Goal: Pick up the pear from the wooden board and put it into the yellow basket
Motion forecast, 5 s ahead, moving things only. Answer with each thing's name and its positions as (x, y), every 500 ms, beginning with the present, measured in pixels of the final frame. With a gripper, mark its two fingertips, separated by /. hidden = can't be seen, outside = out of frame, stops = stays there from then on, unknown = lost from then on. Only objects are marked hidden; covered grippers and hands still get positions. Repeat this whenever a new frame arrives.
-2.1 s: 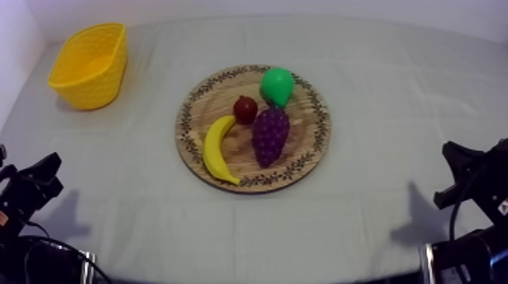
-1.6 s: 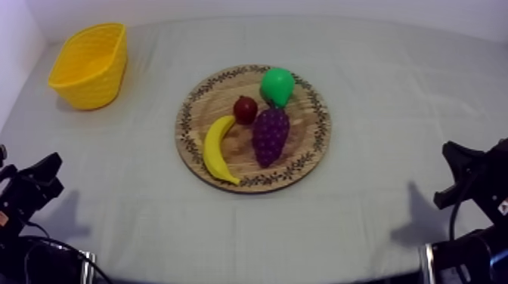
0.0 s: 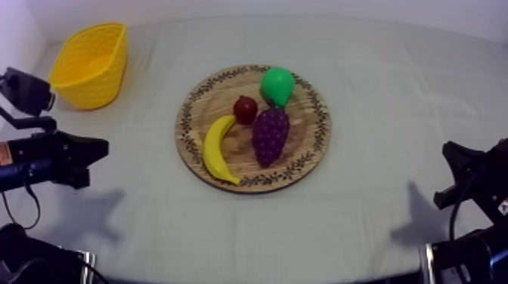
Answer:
robot's left gripper: (107, 148)/(107, 148) (133, 129)/(133, 129) (173, 98)/(173, 98) (210, 72)/(210, 72) (242, 59)/(242, 59) (250, 50)/(256, 50) (239, 50)/(270, 50) (231, 59)/(286, 58) (243, 69)/(296, 69) (248, 85)/(294, 88) (254, 86)/(293, 90)

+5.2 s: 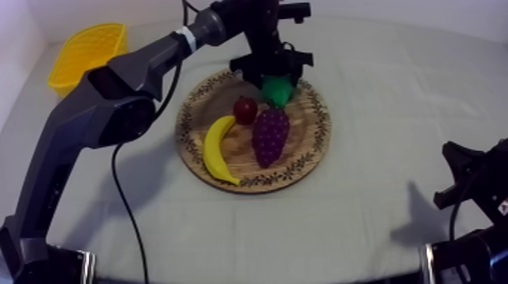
green toy pear: (277, 86) (279, 83) (279, 55) (213, 30) (131, 19) (62, 26) (52, 38) (71, 47) (94, 59) (107, 62) (109, 61)
robot's left gripper: (258, 88)/(291, 91) (259, 82)/(294, 86) (252, 53)/(295, 57) (196, 30)/(241, 30) (110, 26)/(150, 19) (37, 34)/(70, 21) (36, 49)/(66, 36) (60, 56)/(89, 45) (73, 65)/(103, 54) (70, 64)/(107, 51) (69, 64)/(100, 53)

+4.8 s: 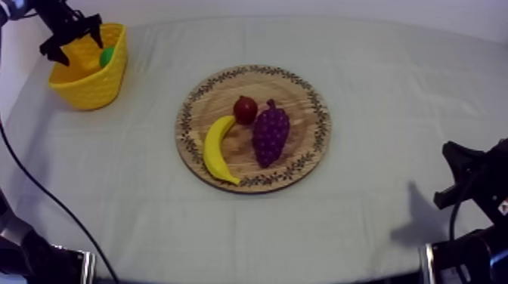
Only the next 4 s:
robot's left gripper: (67, 66)/(104, 53) (66, 57)/(91, 48) (48, 46)/(65, 39) (41, 43)/(43, 42) (37, 60)/(37, 60) (33, 94)/(33, 94) (34, 132)/(34, 132) (45, 148)/(46, 148) (55, 158)/(55, 158)

